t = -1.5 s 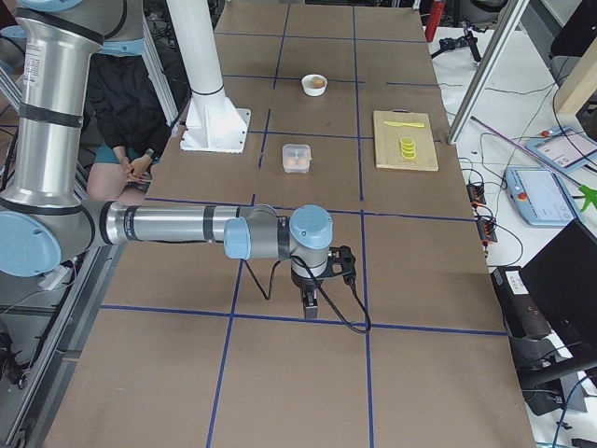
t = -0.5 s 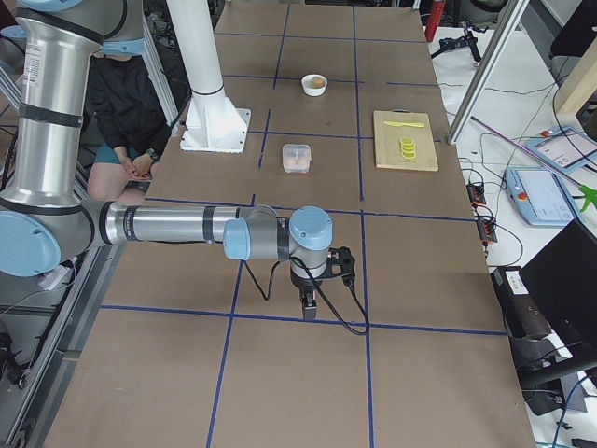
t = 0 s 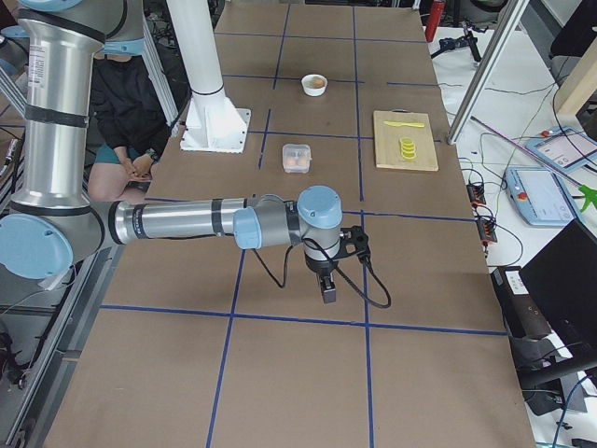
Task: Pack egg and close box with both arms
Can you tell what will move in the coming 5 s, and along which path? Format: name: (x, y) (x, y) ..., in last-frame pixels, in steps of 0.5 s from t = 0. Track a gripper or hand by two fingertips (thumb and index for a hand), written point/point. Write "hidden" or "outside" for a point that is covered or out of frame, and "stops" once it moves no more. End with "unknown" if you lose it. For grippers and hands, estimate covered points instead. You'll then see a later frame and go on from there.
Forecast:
hand on the right: (133, 165)/(137, 175) (133, 165)/(137, 175) (133, 165)/(137, 175) (134, 165)/(137, 174) (134, 164)/(137, 173) (135, 163)/(137, 172) (135, 163)/(137, 174) (136, 166)/(136, 180) (136, 167)/(136, 184) stops
robot's left gripper: outside outside outside/(345, 4) (345, 28)/(338, 34) (328, 57)/(325, 62) (319, 73)/(315, 79) (316, 79)/(310, 85) (316, 79)/(311, 86) (316, 80)/(311, 87) stops
robot's right gripper: (323, 265)/(331, 295) (335, 251)/(347, 280) (337, 240)/(349, 268) (335, 241)/(347, 270) stops

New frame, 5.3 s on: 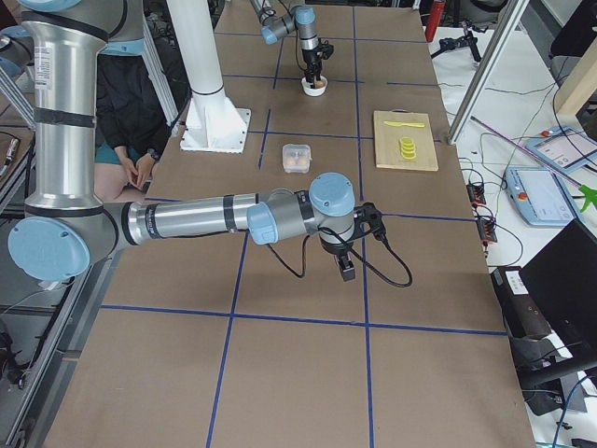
brown egg: (317, 83) (317, 83) (317, 83) (317, 83) (318, 80) (321, 75) (330, 80) (330, 86) (316, 110) (303, 134) (297, 141)
robot's left gripper: (317, 85)/(311, 92) (317, 86)/(312, 93) (318, 88)/(313, 95) (318, 90)/(314, 95) (319, 87)/(315, 91) (321, 76)/(316, 80) (333, 82)/(326, 85) (333, 89)/(325, 92) (317, 116)/(307, 118) (307, 139)/(297, 142) (301, 147)/(291, 150)

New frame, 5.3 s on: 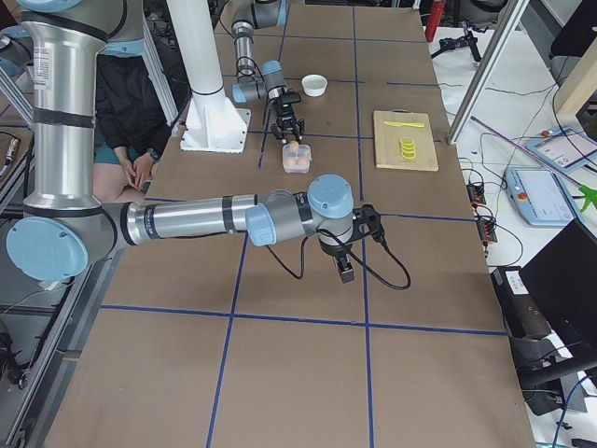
robot's left gripper: (298, 149)/(288, 151) (297, 149)/(286, 152) (297, 148)/(285, 151) (302, 142)/(282, 146) (314, 123)/(297, 129) (337, 81)/(324, 90) (353, 42)/(344, 52) (350, 7)/(344, 16) outside outside outside
robot's right gripper: (333, 246)/(345, 276) (333, 246)/(345, 275) (333, 246)/(345, 275) (333, 246)/(345, 275) (333, 247)/(344, 276) (332, 248)/(343, 278) (333, 248)/(343, 277) (333, 246)/(343, 276) (332, 232)/(339, 261) (319, 205)/(319, 215) (305, 180)/(305, 180)

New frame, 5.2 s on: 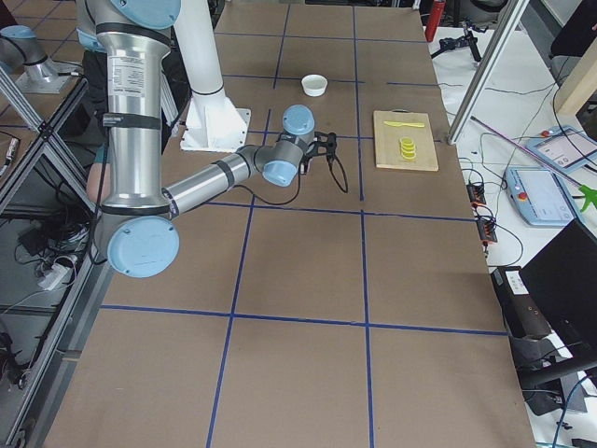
robot's right gripper: (305, 168)/(305, 168) (303, 143)/(303, 143) (306, 143)/(306, 143) (317, 157)/(317, 160) (334, 181)/(338, 200) (332, 241)/(339, 268) (309, 279)/(310, 310) (307, 281)/(306, 313) stops

